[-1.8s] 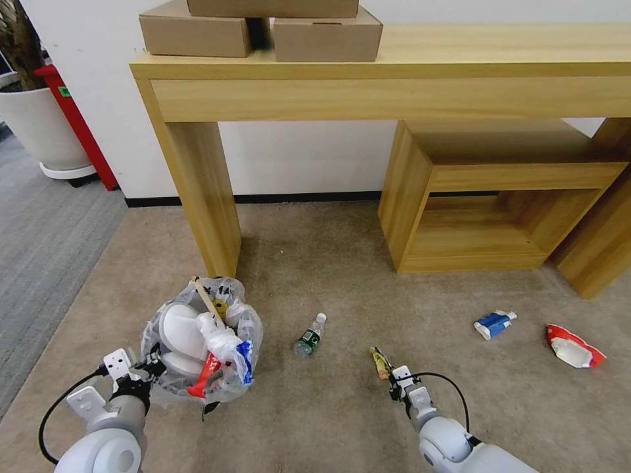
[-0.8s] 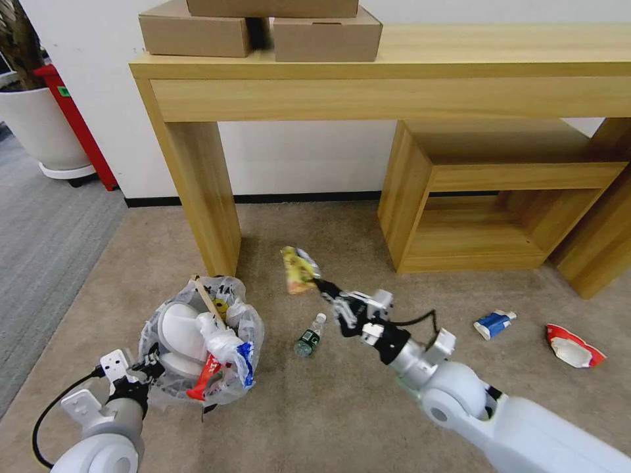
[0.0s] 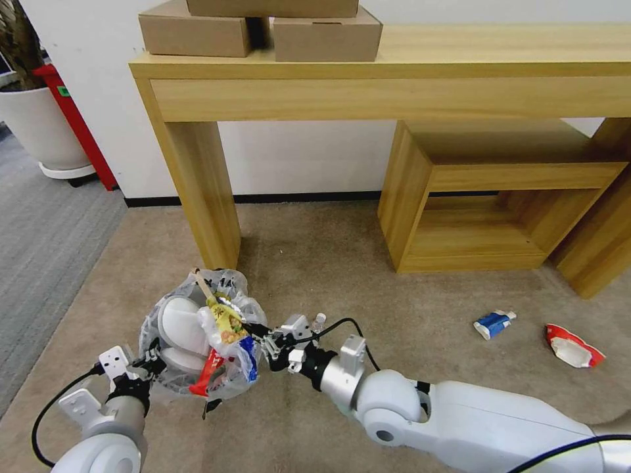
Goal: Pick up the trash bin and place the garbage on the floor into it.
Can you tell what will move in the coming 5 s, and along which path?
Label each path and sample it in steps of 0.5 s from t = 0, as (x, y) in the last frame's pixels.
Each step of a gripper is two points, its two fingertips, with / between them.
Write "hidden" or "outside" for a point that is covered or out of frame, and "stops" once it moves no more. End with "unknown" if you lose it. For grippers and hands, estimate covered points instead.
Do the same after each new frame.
trash bin with plastic liner: (202, 336) (195, 336) (192, 335) (194, 336) (195, 337) (196, 339) (196, 341) (196, 342) (193, 345) (186, 349) (187, 352)
yellow snack wrapper: (228, 319) (198, 325) (180, 323) (197, 328) (193, 333) (195, 334) (197, 336) (199, 336) (195, 338) (188, 341) (189, 344)
robot's left gripper: (157, 341)/(157, 341) (149, 342)/(150, 342) (147, 342)/(147, 342) (148, 343)/(149, 343) (149, 344)/(149, 344) (151, 347)/(151, 347) (151, 347)/(152, 347) (150, 349)/(150, 349) (147, 350)/(148, 350) (140, 354)/(140, 354) (141, 357)/(141, 357)
robot's right gripper: (245, 325)/(245, 325) (217, 326)/(217, 326) (195, 325)/(195, 325) (213, 332)/(213, 332) (214, 332)/(207, 338) (227, 317)/(198, 339) (208, 304)/(165, 338) (253, 267)/(212, 288) (339, 241)/(300, 249) (389, 252)/(350, 258) (375, 287)/(338, 285)

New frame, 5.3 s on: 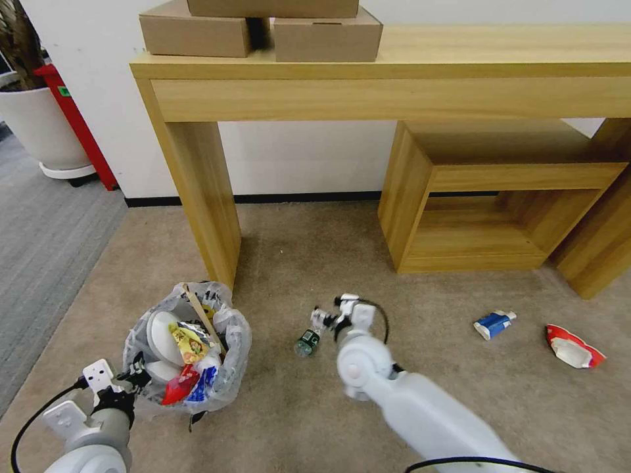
trash bin with plastic liner: (187, 349) (192, 348) (196, 345) (199, 343) (201, 342) (201, 342) (201, 340) (200, 337) (197, 334) stops
yellow snack wrapper: (190, 342) (195, 341) (198, 338) (202, 335) (204, 333) (204, 333) (205, 332) (204, 329) (201, 327) stops
clear water bottle with green label: (310, 336) (310, 336) (310, 336) (310, 336) (315, 334) (324, 307) (296, 267) (244, 263) (213, 299) (208, 318) (197, 324)
robot's left gripper: (141, 355)/(142, 355) (147, 353)/(147, 353) (150, 351)/(150, 351) (154, 348)/(154, 348) (156, 346)/(156, 346) (156, 346)/(156, 346) (156, 346)/(156, 346) (156, 343)/(157, 342) (153, 341)/(153, 341) stops
robot's right gripper: (354, 309)/(319, 303) (345, 342)/(313, 335) (330, 343)/(298, 338) (318, 343)/(290, 339) (320, 344)/(307, 342) (324, 331)/(314, 330) (320, 246)/(313, 248) (244, 279)/(240, 281) (227, 319)/(224, 322) (220, 328)/(217, 330) (203, 331)/(199, 334)

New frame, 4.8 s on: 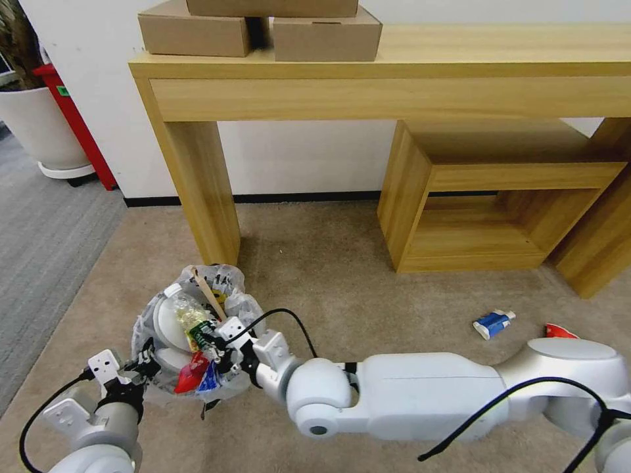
yellow snack wrapper: (195, 325) (198, 329) (199, 330) (200, 334) (201, 338) (202, 341) (201, 344) (202, 345) stops
clear water bottle with green label: (196, 323) (199, 324) (199, 323) (203, 326) (206, 330) (209, 333) (210, 335) (211, 338) (212, 339) stops
robot's right gripper: (204, 331)/(201, 334) (210, 331)/(207, 334) (211, 329)/(207, 332) (219, 323)/(216, 325) (219, 318)/(199, 334) (230, 313)/(191, 345) (215, 309)/(174, 342) (223, 252)/(180, 279) (344, 175)/(304, 184) (444, 207)/(402, 210) (470, 237)/(425, 237)

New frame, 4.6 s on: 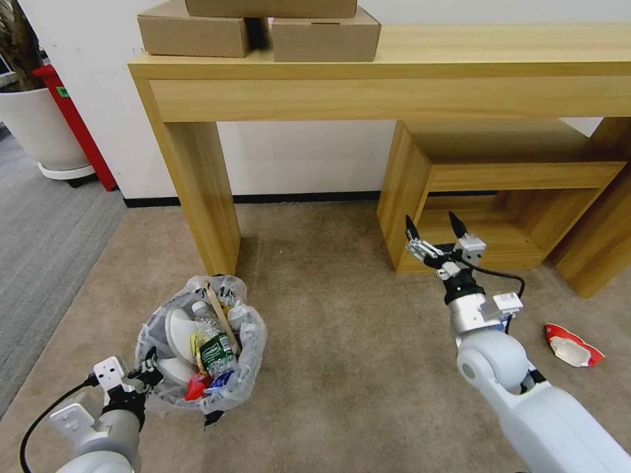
blue and white carton: (494, 324) (494, 324) (494, 324) (492, 323) (490, 321) hidden (429, 295) (405, 287) (380, 281) (357, 277) (344, 275)
robot's right gripper: (450, 212)/(408, 215) (472, 238)/(428, 238) (476, 247)/(430, 245) (472, 251)/(427, 249) (466, 253)/(421, 251) (472, 254)/(427, 252) (471, 256)/(426, 254) (471, 259)/(426, 257) (470, 261)/(425, 258) (466, 260)/(421, 258) (462, 258)/(418, 256)

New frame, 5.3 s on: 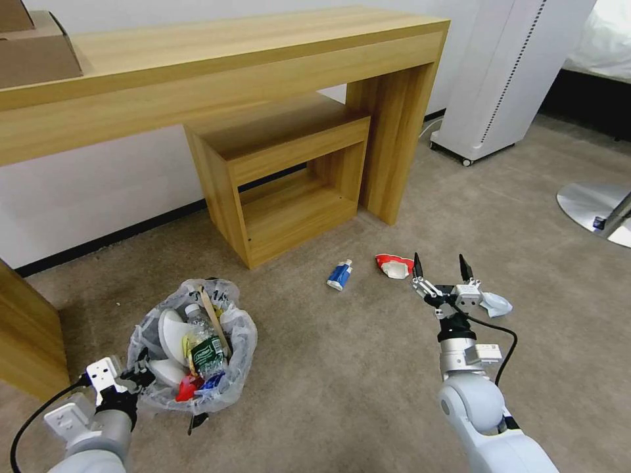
blue and white carton: (340, 275) (332, 275) (323, 274) (314, 274) (315, 288) (317, 305) (313, 307) (302, 307) (301, 307) (302, 313) (301, 322)
robot's right gripper: (462, 257)/(418, 255) (461, 258)/(417, 256) (463, 260)/(418, 258) (465, 264)/(421, 262) (467, 265)/(422, 263) (462, 266)/(418, 264) (458, 265)/(414, 264) stops

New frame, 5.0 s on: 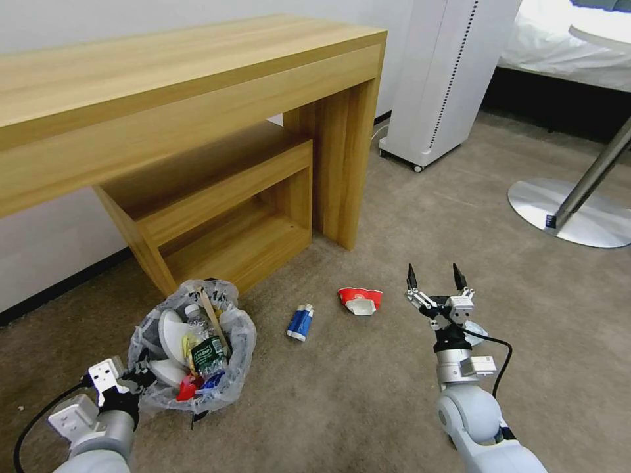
trash bin with plastic liner: (192, 347) (192, 347) (192, 348) (193, 348) (194, 346) (193, 348) (193, 350) (193, 349) (194, 346) (196, 341) (203, 339)
yellow snack wrapper: (196, 351) (196, 351) (196, 351) (196, 351) (198, 348) (197, 351) (197, 353) (197, 351) (198, 347) (200, 343) (207, 341)
clear water bottle with green label: (205, 343) (205, 343) (205, 343) (205, 345) (207, 343) (206, 345) (206, 347) (206, 345) (206, 342) (208, 339) (217, 336)
robot's left gripper: (146, 352)/(147, 352) (146, 352)/(146, 352) (147, 353)/(147, 353) (148, 353)/(148, 353) (149, 351)/(150, 351) (150, 353)/(150, 353) (150, 355)/(150, 355) (149, 355)/(149, 355) (148, 352)/(148, 352) (150, 346)/(150, 346) (159, 345)/(160, 345)
robot's right gripper: (456, 267)/(412, 266) (454, 268)/(410, 268) (450, 270)/(407, 269) (474, 250)/(429, 247) (490, 237)/(445, 231) (420, 274)/(385, 261) (351, 300)/(319, 289) (337, 319)/(306, 309) (328, 320)/(298, 313) (337, 322)/(310, 317) (330, 319)/(304, 315)

